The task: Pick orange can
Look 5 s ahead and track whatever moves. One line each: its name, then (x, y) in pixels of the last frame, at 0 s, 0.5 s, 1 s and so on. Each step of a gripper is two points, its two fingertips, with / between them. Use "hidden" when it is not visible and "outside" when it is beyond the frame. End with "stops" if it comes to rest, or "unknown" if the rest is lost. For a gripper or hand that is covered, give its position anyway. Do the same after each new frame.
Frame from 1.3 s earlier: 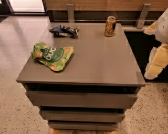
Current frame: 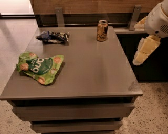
robot gripper: (135, 64)/(135, 27) (130, 58)/(133, 25) (123, 53)/(131, 26) (120, 50)/(128, 25) (116, 48)/(126, 24) (112, 46)/(122, 24) (107, 45)/(119, 24) (105, 44)/(116, 24) (101, 43)/(113, 24) (99, 42)/(110, 23) (98, 38)/(107, 25)

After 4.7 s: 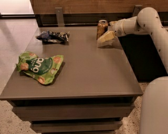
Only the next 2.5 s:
orange can: (102, 31) (102, 30) (102, 29) (101, 26) (101, 24) (100, 19)
robot gripper: (98, 41)/(109, 23) (98, 36)/(106, 25) (98, 33)/(105, 24) (97, 31)/(104, 22) (97, 29)/(104, 20) (96, 25)/(103, 15)

